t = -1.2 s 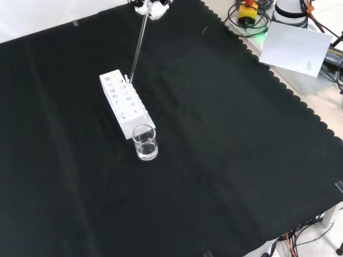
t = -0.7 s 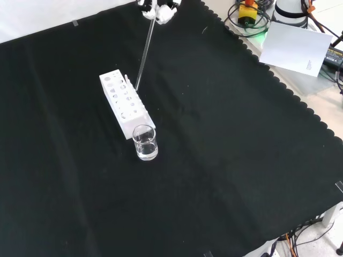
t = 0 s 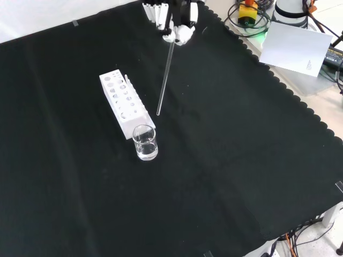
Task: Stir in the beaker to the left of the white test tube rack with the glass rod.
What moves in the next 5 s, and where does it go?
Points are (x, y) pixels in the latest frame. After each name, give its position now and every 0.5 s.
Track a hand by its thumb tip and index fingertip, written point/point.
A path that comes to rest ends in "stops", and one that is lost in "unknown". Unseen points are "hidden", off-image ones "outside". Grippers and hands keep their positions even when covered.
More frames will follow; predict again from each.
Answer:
glass rod: (167, 71) (164, 76) (158, 81) (153, 85) (152, 93) (153, 103) (155, 112) (154, 117) (150, 114) (147, 114) (148, 118)
five-fingered robot hand: (178, 37)/(171, 38) (174, 43)/(167, 44) (168, 49)/(161, 51) (163, 54)/(156, 55) (160, 63)/(153, 64) (160, 74)/(154, 77) (161, 84)/(155, 88) (161, 90)/(154, 94) (156, 87)/(149, 91) (153, 87)/(147, 91) (154, 91)/(148, 95)

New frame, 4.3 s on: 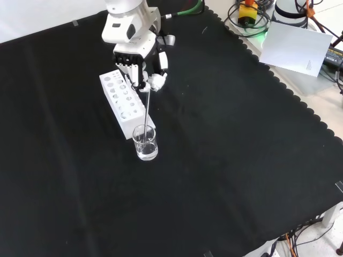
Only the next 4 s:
glass rod: (147, 112) (148, 116) (149, 120) (144, 118) (149, 117) (149, 119) (145, 120) (142, 114) (148, 115)
five-fingered robot hand: (153, 85)/(146, 89) (154, 90)/(147, 94) (155, 94)/(148, 98) (149, 92)/(143, 95) (155, 90)/(149, 94) (155, 92)/(149, 96) (150, 94)/(144, 99) (147, 87)/(141, 91) (154, 88)/(147, 92)

